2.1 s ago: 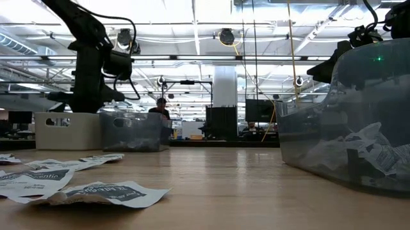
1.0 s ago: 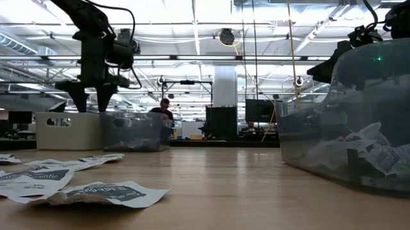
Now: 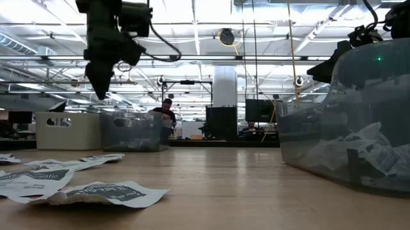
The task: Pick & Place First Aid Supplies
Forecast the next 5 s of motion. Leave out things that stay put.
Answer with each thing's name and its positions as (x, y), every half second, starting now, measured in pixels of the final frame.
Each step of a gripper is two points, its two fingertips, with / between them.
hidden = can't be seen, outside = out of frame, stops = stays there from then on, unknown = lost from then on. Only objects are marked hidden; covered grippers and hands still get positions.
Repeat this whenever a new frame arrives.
white antiseptic wipe packet: (102, 158) (102, 158) (102, 158) (102, 158) (103, 158) (102, 145) (99, 114) (96, 83) (106, 79) (114, 91) (103, 99)
robot's left gripper: (102, 100)/(106, 93) (81, 90)/(66, 75) (113, 82)/(101, 65) (115, 121)/(100, 117) (117, 156)/(102, 162) (115, 159)/(111, 160) (112, 128)/(111, 128) (99, 76)/(99, 75) (109, 82)/(109, 82) (110, 99)/(111, 99) (100, 105)/(100, 105)

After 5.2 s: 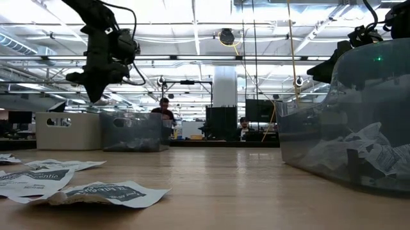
robot's left gripper: (93, 105)/(94, 105) (79, 131)/(79, 131) (74, 135)/(78, 136) (76, 125)/(91, 125) (80, 107)/(93, 105) (101, 90)/(107, 84) (76, 75)/(73, 63) (29, 63)/(24, 46) (9, 103)/(6, 100) outside outside

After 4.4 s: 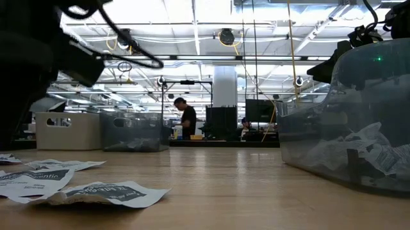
white antiseptic wipe packet: (4, 160) (4, 160) (13, 139) (40, 95) (67, 86) (88, 98) (92, 106) hidden hidden hidden hidden
robot's left gripper: (3, 142)/outside outside outside (54, 97)/(54, 96) (74, 92)/(74, 92) (96, 103)/(96, 102) (94, 109)/(94, 109) (93, 120)/(93, 120) (84, 130)/(87, 130) (80, 123)/(97, 123) (84, 100)/(99, 100)

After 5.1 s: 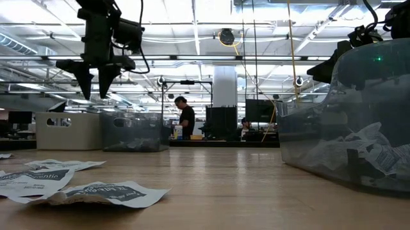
white antiseptic wipe packet: (2, 156) (2, 156) (2, 156) (2, 156) (2, 156) (1, 156) (8, 145) (43, 119) (83, 97) (98, 96) (100, 103)
robot's left gripper: (86, 99)/(100, 99) (63, 89)/(80, 88) (4, 72)/(30, 71) outside/(5, 88) outside outside outside (33, 118)/(34, 117) (77, 77)/(77, 77) (92, 96)/(93, 96) (98, 104)/(98, 104)

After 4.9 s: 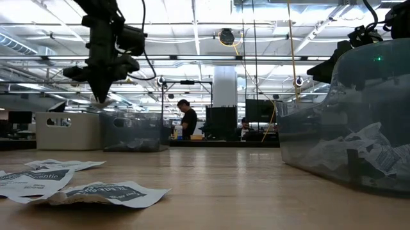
robot's left gripper: (99, 103)/(99, 103) (93, 107)/(93, 107) (79, 130)/(79, 130) (70, 131)/(83, 132) (87, 117)/(103, 115) (75, 109)/(86, 106) (63, 110)/(72, 106) (77, 106)/(86, 98) (96, 93)/(107, 81) (73, 128)/(80, 124) (63, 163)/(67, 166)

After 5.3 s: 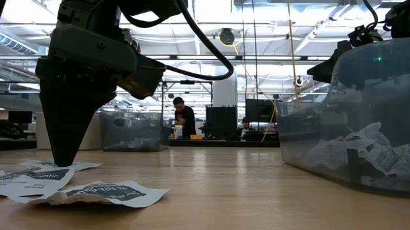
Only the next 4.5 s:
white antiseptic wipe packet: (60, 166) (83, 133) (97, 94) (100, 67) (102, 76) (92, 98) hidden hidden hidden hidden
robot's left gripper: (63, 167)/(65, 168) (66, 169)/(66, 169) (101, 88)/(101, 88) (104, 76)/(104, 76) (101, 77)/(101, 77) (89, 98)/(89, 98) (85, 128)/(86, 128) (80, 126)/(95, 127) (82, 104)/(95, 104) (79, 98)/(91, 96)

